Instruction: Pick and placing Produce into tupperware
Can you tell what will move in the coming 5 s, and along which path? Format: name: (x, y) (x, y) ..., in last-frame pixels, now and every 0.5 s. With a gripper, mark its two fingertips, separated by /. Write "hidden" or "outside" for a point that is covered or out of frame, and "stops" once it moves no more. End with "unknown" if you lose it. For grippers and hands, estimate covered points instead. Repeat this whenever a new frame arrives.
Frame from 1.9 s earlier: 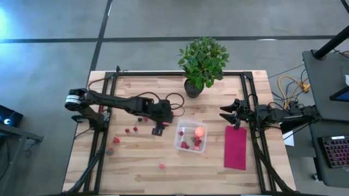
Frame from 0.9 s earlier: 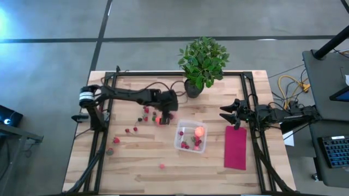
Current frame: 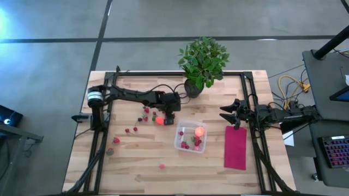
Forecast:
robot's left gripper: (176, 109)/(176, 115) (177, 111)/(177, 117) (175, 109)/(175, 115) (175, 110)/(175, 112) (178, 117)/(178, 120) (189, 128)/(188, 132) (169, 129)/(167, 137) (161, 153)/(158, 162) (164, 163)/(162, 172) (165, 164)/(164, 172) (165, 160)/(165, 163)

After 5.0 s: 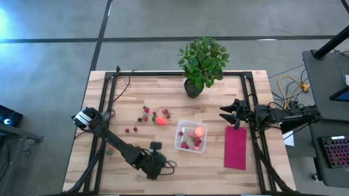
strawberry with large green cap: (110, 152) (110, 152) (110, 152) (110, 152) (110, 152) hidden (110, 154) (110, 154) (110, 155) hidden (179, 133)
robot's left gripper: (165, 160)/(165, 163) (184, 130)/(184, 133) (158, 128)/(159, 135) (131, 133)/(136, 138) (120, 136)/(125, 141) (111, 146)/(112, 154) (110, 150)/(113, 157) (114, 151)/(116, 158) (113, 155)/(114, 161) (115, 155)/(116, 159) (171, 138)/(171, 143)

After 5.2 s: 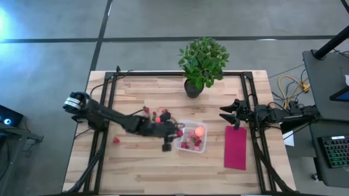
strawberry with large green cap: (179, 133) (182, 134) (185, 135) (186, 136) (186, 136) (186, 136) (186, 136) hidden hidden hidden (185, 139)
red strawberry: (116, 140) (116, 140) (116, 140) hidden hidden hidden hidden hidden (189, 130) (187, 129) (184, 128)
robot's left gripper: (180, 131)/(180, 136) (187, 125)/(188, 133) (134, 123)/(136, 130) (114, 136)/(117, 143) (115, 138)/(118, 145) (118, 140)/(120, 147) (123, 140)/(124, 145) (182, 127)/(182, 132) (190, 126)/(190, 131) (189, 121)/(190, 130) (140, 118)/(144, 127)

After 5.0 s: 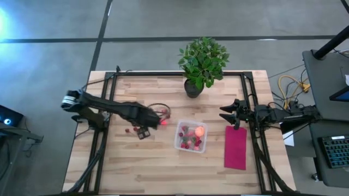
robot's left gripper: (140, 118)/(144, 127) (129, 130)/(131, 138) (127, 128)/(130, 136) (125, 128)/(127, 136) (128, 132)/(131, 140) (129, 130)/(131, 138) (130, 132)/(131, 138) (132, 130)/(133, 135) (135, 131)/(135, 133) (160, 121)/(160, 124) (190, 123)/(189, 125)

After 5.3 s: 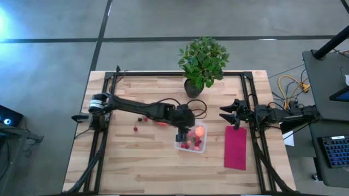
red cherry: (135, 129) hidden hidden hidden hidden hidden hidden (189, 138) stops
robot's left gripper: (191, 123)/(191, 128) (156, 123)/(157, 132) (134, 129)/(141, 132) (133, 129)/(140, 130) (135, 129)/(142, 130) (142, 128)/(144, 128) (182, 121)/(183, 123) (187, 129)/(189, 134) (150, 115)/(155, 122) (141, 114)/(147, 118) (142, 114)/(148, 119)

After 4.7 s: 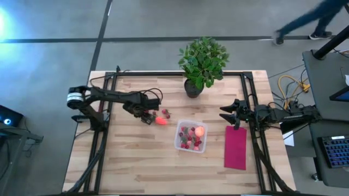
robot's left gripper: (139, 114)/(145, 118) (143, 116)/(147, 120) (146, 116)/(148, 117) (159, 113)/(161, 115) (189, 122)/(190, 124) (179, 120)/(183, 126) (144, 102)/(149, 107) (149, 105)/(147, 113) (151, 103)/(149, 110) (150, 106)/(148, 113) (149, 105)/(147, 112)

